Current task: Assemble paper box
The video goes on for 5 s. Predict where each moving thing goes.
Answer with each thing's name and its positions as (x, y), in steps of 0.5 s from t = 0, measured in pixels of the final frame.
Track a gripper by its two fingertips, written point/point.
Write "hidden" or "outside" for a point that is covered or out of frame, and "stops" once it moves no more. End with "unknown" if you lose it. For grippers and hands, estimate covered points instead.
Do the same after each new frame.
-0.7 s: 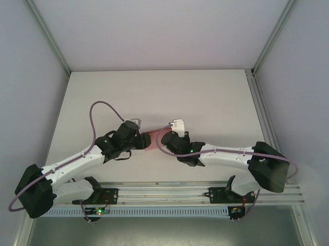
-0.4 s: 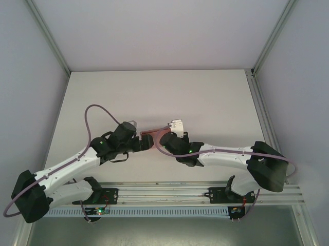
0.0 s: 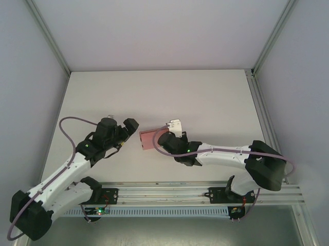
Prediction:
pink paper box: (154, 138) (155, 138) (154, 138) (154, 138) (154, 137) (155, 134) (156, 132) (157, 132) stops
robot's left gripper: (127, 136)/(137, 124) (139, 140)/(146, 129) (140, 135)/(143, 131) (139, 135)/(142, 132) (140, 136)/(142, 133) (140, 134)/(142, 132) (141, 130)/(144, 129) (143, 127)/(146, 126) (133, 122)/(149, 118) (97, 131)/(115, 123) (94, 137)/(111, 128)
robot's right gripper: (171, 132)/(171, 132) (171, 132)/(171, 132) (168, 134)/(175, 133) (159, 132)/(173, 127) (164, 132)/(173, 131) (167, 129)/(169, 129) (168, 128)/(170, 128) (167, 126)/(173, 127) (158, 118)/(174, 112) (153, 134)/(152, 116) (155, 119)/(155, 113)

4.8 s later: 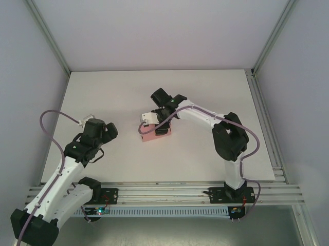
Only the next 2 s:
pink paper box: (156, 131) (159, 127) (163, 123) stops
robot's left gripper: (94, 136)/(111, 127) (93, 137)/(110, 128) (95, 136)/(112, 127) (93, 126)/(112, 120) (94, 123)/(113, 122)
robot's right gripper: (155, 131)/(153, 120) (159, 106)/(159, 100) (164, 138)/(163, 120) (207, 108)/(227, 105) (219, 115)/(238, 117)

